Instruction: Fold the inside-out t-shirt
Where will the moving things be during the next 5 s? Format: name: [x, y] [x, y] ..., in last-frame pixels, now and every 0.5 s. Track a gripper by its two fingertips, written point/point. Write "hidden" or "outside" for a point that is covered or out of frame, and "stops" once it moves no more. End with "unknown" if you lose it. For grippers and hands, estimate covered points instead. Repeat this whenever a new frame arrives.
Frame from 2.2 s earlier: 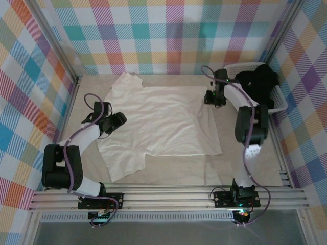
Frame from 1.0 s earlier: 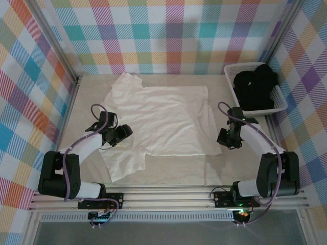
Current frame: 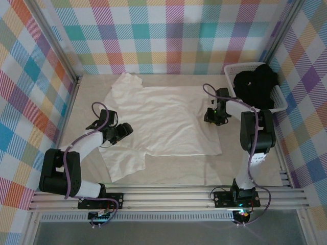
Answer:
robot's left gripper: [121, 137]/[130, 131] [121, 137]/[131, 131] [121, 137]/[131, 131] [120, 137]/[130, 131] [120, 138]/[130, 132] [122, 137]/[133, 130] [122, 135]/[133, 129] [123, 138]/[134, 132] [117, 169]/[130, 164] [123, 180]/[131, 177] [126, 179]/[126, 179]
robot's right gripper: [207, 121]/[210, 122] [208, 122]/[208, 122] [212, 120]/[212, 120] [217, 114]/[217, 114] [217, 123]/[222, 124] [217, 149]/[225, 153] [219, 150]/[221, 152] [228, 140]/[228, 140] [225, 134]/[225, 134] [224, 133]/[224, 133] [225, 136]/[225, 136]

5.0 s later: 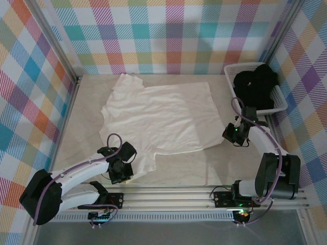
white t-shirt: [158, 122] [160, 119] [158, 114] [157, 109] [156, 108] [155, 107] [164, 116] [169, 121] stops
robot's left gripper: [126, 179]/[126, 179] [118, 143]/[118, 143] [116, 117]/[116, 117] [113, 112]/[113, 112] [112, 104]/[114, 103] [109, 120]/[116, 114] [119, 136]/[126, 130] [118, 143]/[125, 137] stops
robot's right gripper: [225, 136]/[225, 136] [227, 132]/[227, 132] [224, 120]/[224, 120] [220, 114]/[220, 114] [214, 102]/[217, 104] [208, 110]/[215, 112] [214, 122]/[218, 123] [193, 124]/[200, 122] [142, 137]/[146, 129] [144, 133]/[145, 131] [155, 108]/[160, 106]

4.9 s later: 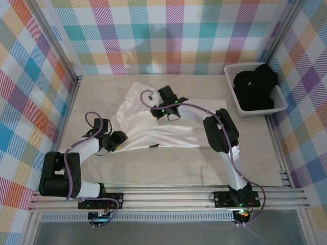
white t-shirt: [169, 122] [169, 122] [168, 125] [165, 140] [165, 140] [165, 140] [165, 140] [165, 139] [165, 139] [165, 138] [166, 136]
robot's left gripper: [119, 144]/[125, 139] [113, 143]/[121, 137] [126, 137]/[133, 132] [117, 151]/[125, 145] [118, 124]/[127, 118] [119, 126]/[128, 120] [118, 102]/[128, 97] [126, 96]/[133, 94] [129, 97]/[131, 97] [129, 94]/[129, 94] [121, 87]/[122, 87]
robot's right gripper: [153, 112]/[154, 111] [177, 123]/[185, 122] [212, 136]/[220, 139] [214, 144]/[222, 148] [215, 113]/[224, 116] [218, 114]/[221, 114] [219, 111]/[219, 111] [217, 109]/[217, 109] [217, 108]/[217, 108] [218, 106]/[218, 106] [221, 103]/[221, 103]

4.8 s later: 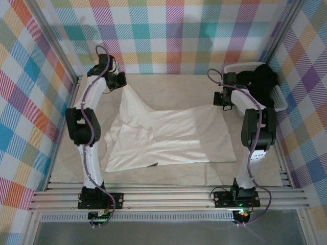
white t-shirt: [166, 135] [168, 138] [167, 143] [169, 145] stops
robot's left gripper: [124, 84]/[124, 84] [117, 101]/[117, 101] [113, 118]/[113, 118] [119, 153]/[119, 153] [115, 146]/[122, 141] [135, 129]/[146, 128] [140, 138]/[145, 137] [148, 152]/[150, 152] [135, 136]/[144, 133] [118, 129]/[127, 124] [114, 123]/[126, 117]
robot's right gripper: [219, 102]/[219, 102] [225, 110]/[225, 110] [227, 122]/[227, 122] [225, 131]/[231, 133] [197, 128]/[204, 128] [196, 127]/[203, 127] [196, 128]/[203, 127] [198, 129]/[205, 129] [171, 136]/[178, 133] [145, 148]/[148, 147] [149, 153]/[155, 150]

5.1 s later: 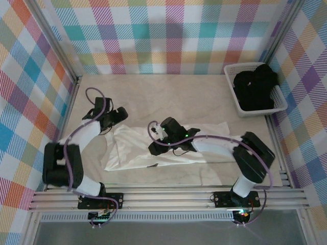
white t-shirt: [169, 145] [169, 145] [169, 145] [169, 145] [170, 145] [148, 138] [125, 132] [124, 132] [147, 136] [149, 136] [151, 136]
robot's left gripper: [110, 122]/[123, 114] [104, 147]/[119, 138] [108, 149]/[123, 141] [116, 147]/[126, 143] [128, 145]/[128, 145] [106, 123]/[107, 123] [86, 111]/[87, 111] [93, 112]/[94, 112] [142, 123]/[143, 123] [160, 129]/[174, 130] [132, 143]/[146, 138]
robot's right gripper: [150, 150]/[157, 146] [166, 143]/[174, 139] [165, 144]/[174, 140] [165, 144]/[174, 141] [166, 144]/[175, 141] [177, 132]/[186, 130] [177, 130]/[186, 129] [168, 135]/[175, 134] [180, 125]/[188, 125] [189, 130]/[197, 130] [162, 131]/[173, 125]

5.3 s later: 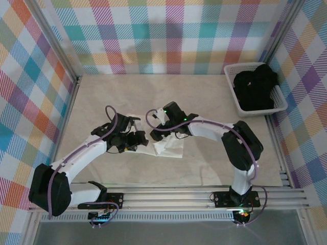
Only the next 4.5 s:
white t-shirt: [153, 136] [153, 136] [153, 136] [153, 136] [158, 136] [163, 138] [169, 141] [175, 143] stops
robot's left gripper: [130, 146]/[143, 140] [159, 141]/[172, 139] [175, 144]/[186, 147] [159, 141]/[170, 140] [170, 146]/[181, 148] [139, 121]/[150, 117] [143, 141]/[154, 139] [143, 120]/[155, 117] [148, 131]/[160, 128] [154, 130]/[157, 129]
robot's right gripper: [154, 133]/[164, 124] [180, 118]/[188, 118] [188, 122]/[196, 123] [169, 119]/[173, 120] [180, 119]/[185, 120] [172, 147]/[177, 148] [181, 126]/[185, 127] [180, 113]/[191, 113] [177, 118]/[188, 117] [175, 120]/[179, 120]

